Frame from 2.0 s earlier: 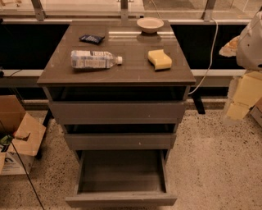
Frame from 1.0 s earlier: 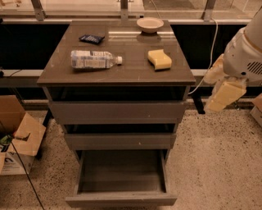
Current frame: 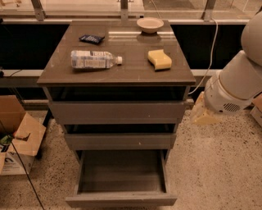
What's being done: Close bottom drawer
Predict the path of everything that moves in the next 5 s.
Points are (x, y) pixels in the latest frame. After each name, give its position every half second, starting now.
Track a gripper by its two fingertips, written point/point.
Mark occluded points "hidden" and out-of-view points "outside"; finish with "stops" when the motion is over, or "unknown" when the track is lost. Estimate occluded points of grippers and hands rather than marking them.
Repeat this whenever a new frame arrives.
robot gripper with yellow fingers: (192, 115)/(194, 122) (188, 120)/(189, 128) (183, 125)/(185, 134) (180, 128)/(181, 138) (175, 133)/(175, 142) (169, 143)/(169, 150) (167, 156)/(167, 164) (169, 171)/(169, 179) (169, 179)/(170, 186) (170, 188)/(170, 194) (167, 192)/(167, 198)

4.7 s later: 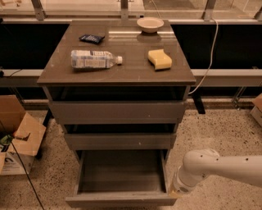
gray bottom drawer: (122, 177) (122, 177) (122, 177) (122, 177) (122, 177) (122, 177) (122, 176) (122, 173) (122, 170) (122, 164) (122, 159)
robot gripper with yellow fingers: (170, 190)/(170, 196) (165, 193)/(166, 198) (162, 197)/(163, 202) (160, 201)/(161, 206) (158, 204)/(160, 208) (156, 204)/(159, 208) (155, 202)/(157, 208) (152, 200)/(155, 205) (151, 199)/(154, 203) (149, 195)/(152, 200) (145, 188)/(148, 192)

